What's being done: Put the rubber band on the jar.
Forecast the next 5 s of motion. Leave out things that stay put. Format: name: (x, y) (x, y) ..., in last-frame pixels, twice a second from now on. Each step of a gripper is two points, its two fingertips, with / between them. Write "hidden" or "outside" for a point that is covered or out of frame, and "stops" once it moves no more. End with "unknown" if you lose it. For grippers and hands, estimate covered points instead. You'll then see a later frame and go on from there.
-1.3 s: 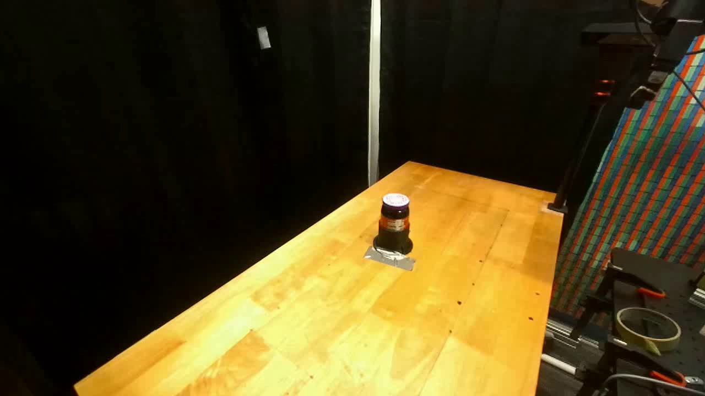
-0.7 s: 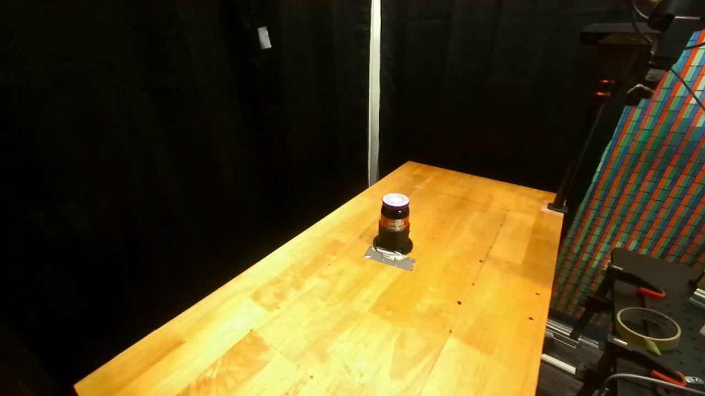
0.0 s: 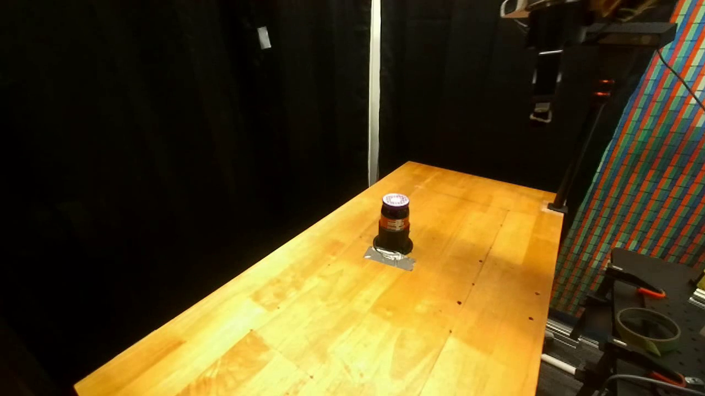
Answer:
thin rubber band: (542, 114) (465, 148) (396, 179) (389, 192) (393, 199) (392, 201) (391, 202) (396, 205) (400, 208) stops
gripper: (539, 120)/(538, 127) (447, 146)/(431, 155) (406, 178)/(387, 188) (400, 188)/(381, 198) (404, 196)/(386, 208) (395, 195)/(376, 206) (402, 199)/(384, 210) (408, 199)/(391, 210) (415, 202)/(397, 213) (420, 211)/(402, 222) (422, 212)/(404, 222)

